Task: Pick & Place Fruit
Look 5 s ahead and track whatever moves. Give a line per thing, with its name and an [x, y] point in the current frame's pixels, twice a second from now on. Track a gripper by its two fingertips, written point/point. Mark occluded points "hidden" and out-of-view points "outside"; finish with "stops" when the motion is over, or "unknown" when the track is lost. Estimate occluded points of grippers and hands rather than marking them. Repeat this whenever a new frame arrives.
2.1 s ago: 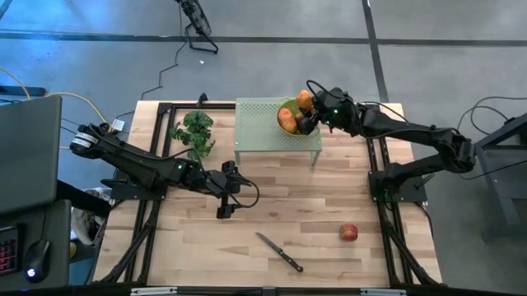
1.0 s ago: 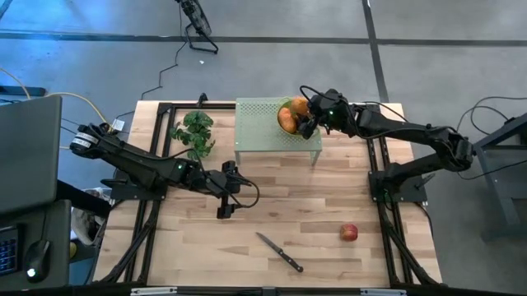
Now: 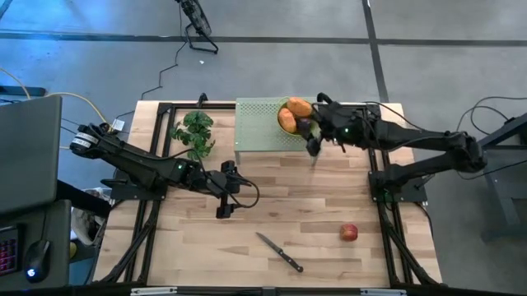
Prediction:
red apple: [349, 233] [349, 233] [349, 233] [349, 233] [349, 233] [349, 233] [349, 233] [349, 233] [349, 233] [341, 236] [311, 227]
robot's right gripper: [297, 130]/[306, 117] [299, 160]/[307, 147] [310, 184]/[319, 175] [326, 201]/[336, 192] [334, 220]/[347, 210] [346, 236]/[354, 221] [349, 241]/[355, 226] [347, 239]/[354, 224] [346, 237]/[353, 224] [338, 242]/[343, 230] [310, 236]/[313, 223]

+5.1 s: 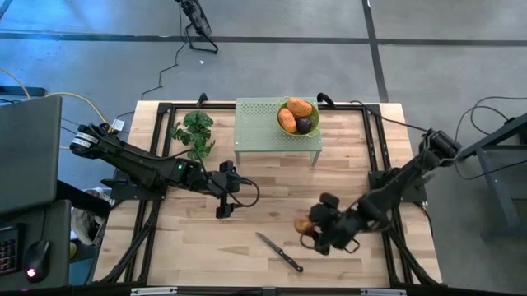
red apple: [304, 225] [285, 196] [279, 159] [297, 125] [311, 106] [312, 107] [310, 111] [309, 114] [309, 117] [311, 118] [312, 119]
robot's right gripper: [304, 232]/[306, 219] [282, 205]/[285, 192] [273, 165]/[279, 152] [290, 130]/[301, 120] [304, 108]/[318, 102] [305, 110]/[317, 106] [303, 118]/[314, 113] [302, 120]/[315, 113] [301, 122]/[315, 114] [301, 121]/[319, 111] [300, 118]/[318, 108]

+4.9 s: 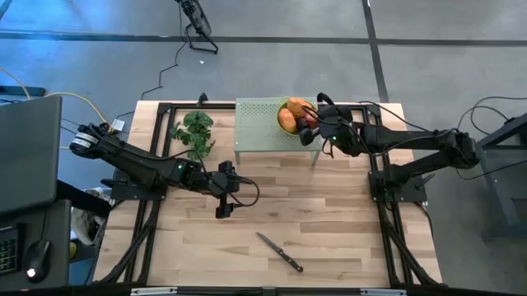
robot's left gripper: [245, 182]/[245, 205] [245, 182]/[244, 205] [246, 184]/[245, 206] [246, 185]/[244, 207] [241, 188]/[240, 209] [230, 187]/[231, 208] stops
robot's right gripper: [301, 119]/[318, 109] [299, 116]/[316, 105] [301, 118]/[317, 105] [294, 147]/[306, 129] [294, 182]/[301, 162] [291, 202]/[296, 183] [290, 217]/[292, 200] [280, 235]/[280, 216] [286, 246]/[288, 228] [289, 256]/[290, 238] [282, 260]/[283, 242]

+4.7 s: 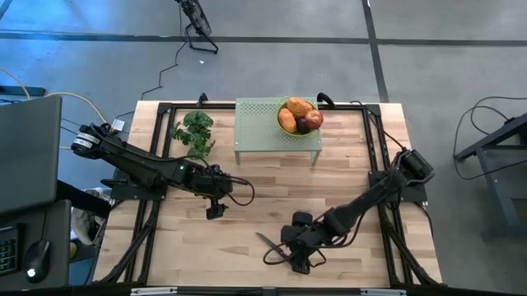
black-handled knife: [280, 252] [280, 252] [280, 252] [280, 252] [280, 252] [282, 254] [285, 255] [283, 256] [281, 256] [280, 249] [278, 240]
robot's right gripper: [287, 258]/[288, 240] [282, 262]/[284, 243] [288, 260]/[291, 242] [291, 262]/[300, 247] [288, 269]/[296, 255] [288, 261]/[295, 247] [294, 255]/[301, 240] [296, 258]/[302, 242] [296, 253]/[300, 242] [296, 249]/[298, 244] [295, 247]/[297, 243]

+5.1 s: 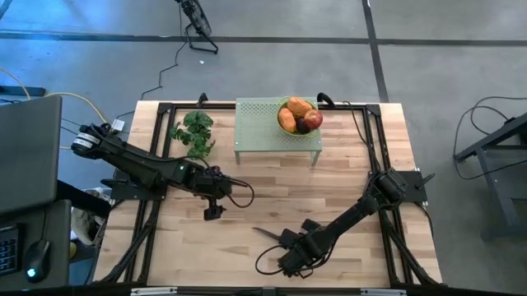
black-handled knife: [278, 240] [279, 239] [278, 240] [276, 239] [281, 235] [282, 218] [274, 189] [266, 170] [253, 167] [254, 154] [253, 147]
robot's left gripper: [226, 188]/[226, 209] [223, 191]/[223, 212] [222, 191]/[221, 211] [222, 191]/[221, 211] [221, 191]/[219, 212] [229, 193]/[226, 214] [244, 193]/[242, 215] [249, 177]/[252, 199] [251, 171]/[256, 194] [244, 153]/[252, 177] [251, 140]/[259, 163]
robot's right gripper: [295, 247]/[297, 243] [295, 248]/[297, 245] [295, 250]/[297, 247] [293, 251]/[294, 247] [297, 246]/[299, 243] [292, 227]/[294, 225] [283, 202]/[286, 199] [278, 180]/[281, 178] [264, 179]/[267, 176] [269, 163]/[272, 160] [265, 153]/[268, 151]

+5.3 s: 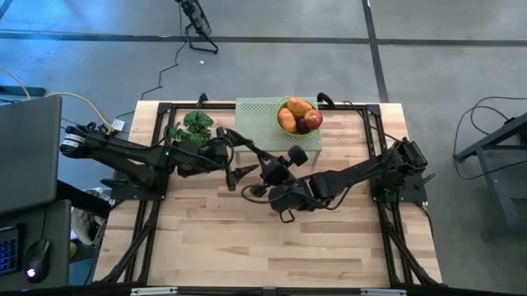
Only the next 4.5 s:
black-handled knife: [249, 146] [247, 146] [245, 146] [242, 146] [240, 146] [239, 146] [240, 131] [240, 125] [239, 118] [240, 105]
robot's left gripper: [253, 140]/[259, 164] [254, 143]/[258, 157] [255, 147]/[257, 153] [255, 148]/[256, 153] [254, 147]/[255, 152] [254, 148]/[255, 152] [250, 134]/[251, 138] [248, 129]/[249, 132] [244, 124]/[245, 126] [244, 113]/[245, 114]
robot's right gripper: [261, 153]/[264, 151] [258, 154]/[261, 151] [258, 154]/[261, 151] [257, 154]/[260, 151] [255, 155]/[258, 152] [253, 159]/[261, 150] [264, 153]/[273, 142] [280, 138]/[289, 128] stops

